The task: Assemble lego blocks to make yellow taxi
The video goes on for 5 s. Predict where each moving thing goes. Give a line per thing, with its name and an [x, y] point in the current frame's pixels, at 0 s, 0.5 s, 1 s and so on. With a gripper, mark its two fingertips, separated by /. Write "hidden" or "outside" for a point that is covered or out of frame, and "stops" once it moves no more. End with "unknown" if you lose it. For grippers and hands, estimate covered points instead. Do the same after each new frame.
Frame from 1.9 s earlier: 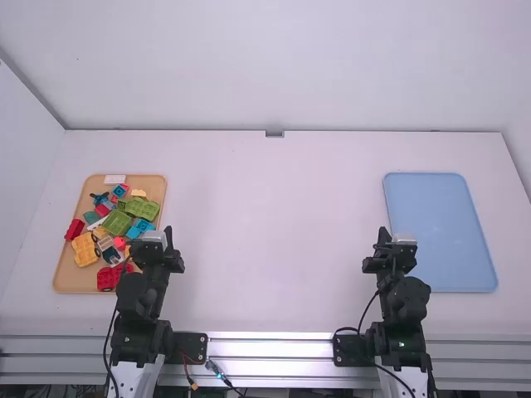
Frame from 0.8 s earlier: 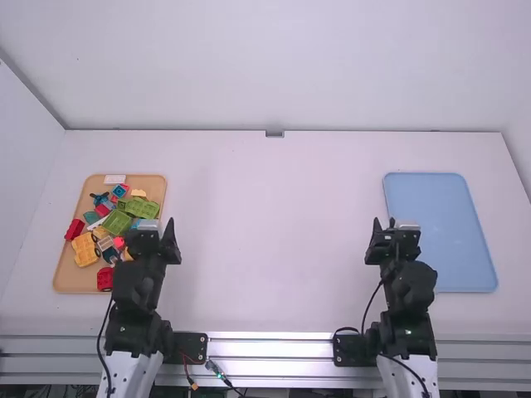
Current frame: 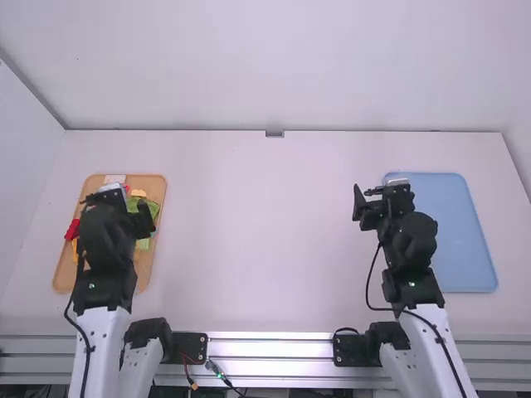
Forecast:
robot's left gripper: [109, 209]/[142, 201] [41, 234]/[82, 214] [47, 257]/[85, 238] [59, 254]/[94, 241] [61, 257]/[96, 246] [68, 262]/[101, 249] [69, 261]/[100, 249] [62, 261]/[96, 247] [60, 266]/[91, 253] [65, 266]/[95, 255] [69, 258]/[99, 251]
robot's right gripper: [355, 185]/[388, 180] [345, 170]/[385, 158] [342, 163]/[383, 151] [336, 161]/[375, 148] stops

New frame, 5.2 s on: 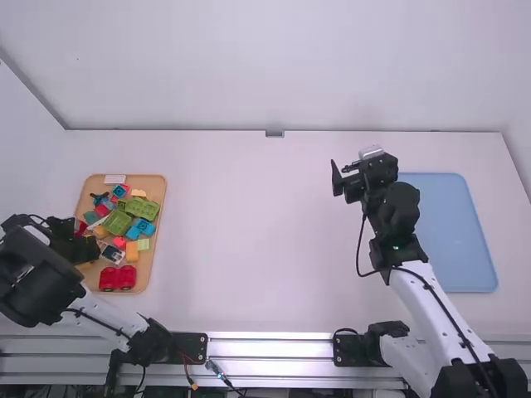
yellow lego car base: [84, 251] [82, 253] [81, 254] [82, 254] [83, 253] [84, 253] [83, 253] [103, 243] [152, 217] [207, 203] [268, 233]
robot's left gripper: [70, 260]/[100, 252] [65, 263]/[96, 252] [60, 261]/[93, 256] [62, 262]/[96, 257] [68, 258]/[98, 255] [71, 261]/[98, 255] [74, 262]/[95, 257] [74, 263]/[95, 257] [94, 225]/[112, 223] [204, 202]/[214, 216] [263, 221]/[264, 240]

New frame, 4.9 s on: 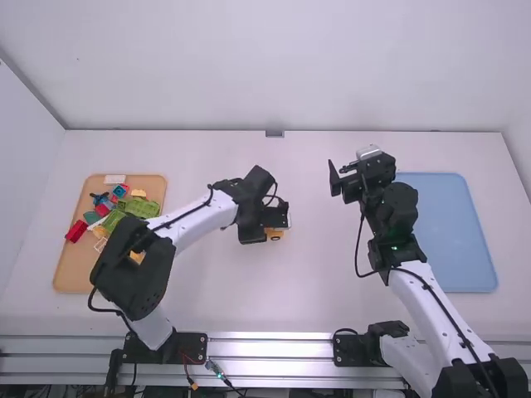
yellow lego car base: [267, 231] [271, 245] [268, 250] stops
robot's left gripper: [258, 220]/[259, 239] [264, 236]/[264, 255] [257, 240]/[260, 270] [247, 218]/[253, 249] [166, 170]/[197, 180] [78, 232]/[108, 212] [57, 222]/[93, 222] [77, 210]/[102, 228] [87, 225]/[105, 238] [88, 226]/[104, 237] [89, 229]/[104, 239]

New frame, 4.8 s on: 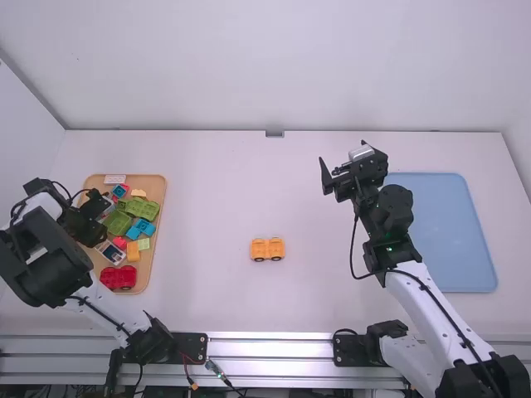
robot's left gripper: [90, 229]/[105, 239] [90, 231]/[103, 240] [94, 231]/[107, 239] [95, 232]/[105, 238] [95, 232]/[104, 237] [93, 230]/[104, 236] [92, 228]/[104, 234] [92, 227]/[105, 233] [95, 229]/[106, 235] [97, 231]/[105, 235] [84, 219]/[92, 222]

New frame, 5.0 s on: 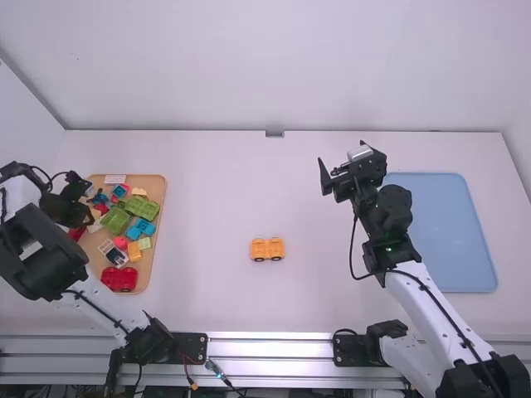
small yellow lego brick: [92, 216] [109, 177] [193, 158] [237, 145] [267, 133] [270, 128] [270, 129] [270, 129] [270, 130] [283, 142] [301, 189]
robot's left gripper: [84, 219]/[92, 222] [107, 179]/[112, 184] [190, 158]/[192, 166] [258, 149]/[257, 159] [265, 131]/[264, 141] [271, 126]/[270, 136] [270, 128]/[269, 138] [271, 129]/[269, 139] [272, 120]/[268, 152] [248, 150]/[258, 166] [232, 140]/[250, 159]
robot's right gripper: [320, 159]/[359, 142] [320, 142]/[357, 132] [288, 138]/[307, 117] [269, 163]/[270, 133] [277, 151]/[281, 119] [276, 138]/[280, 114] [272, 138]/[275, 119] [270, 135]/[272, 123] [271, 134]/[272, 124] [280, 136]/[286, 133] [295, 184]/[304, 182]

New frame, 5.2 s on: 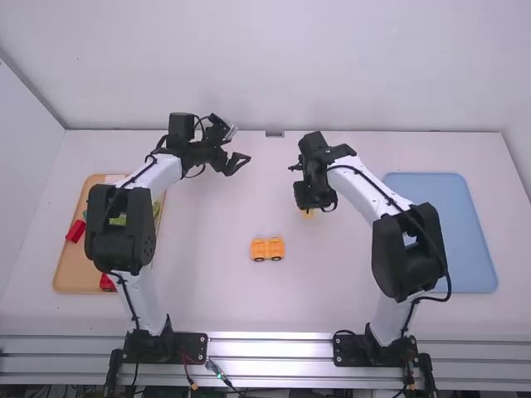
small yellow lego brick: [308, 211] [308, 230] [305, 235] [302, 241] stops
robot's left gripper: [232, 139]/[250, 158] [231, 142]/[249, 160] [231, 144]/[249, 162] [231, 144]/[249, 162] [231, 146]/[249, 163] [231, 146]/[249, 163] [232, 147]/[249, 165] [243, 173]/[250, 196] [258, 196]/[250, 227] [262, 219]/[254, 249] [264, 224]/[261, 255]
robot's right gripper: [302, 206]/[311, 205] [307, 224]/[315, 230] [308, 228]/[311, 237] [304, 239]/[305, 247] [302, 229]/[308, 259] [303, 192]/[321, 221] [300, 177]/[320, 161] [309, 200]/[310, 168] [308, 216]/[309, 186] [304, 236]/[302, 205] [301, 248]/[300, 217]

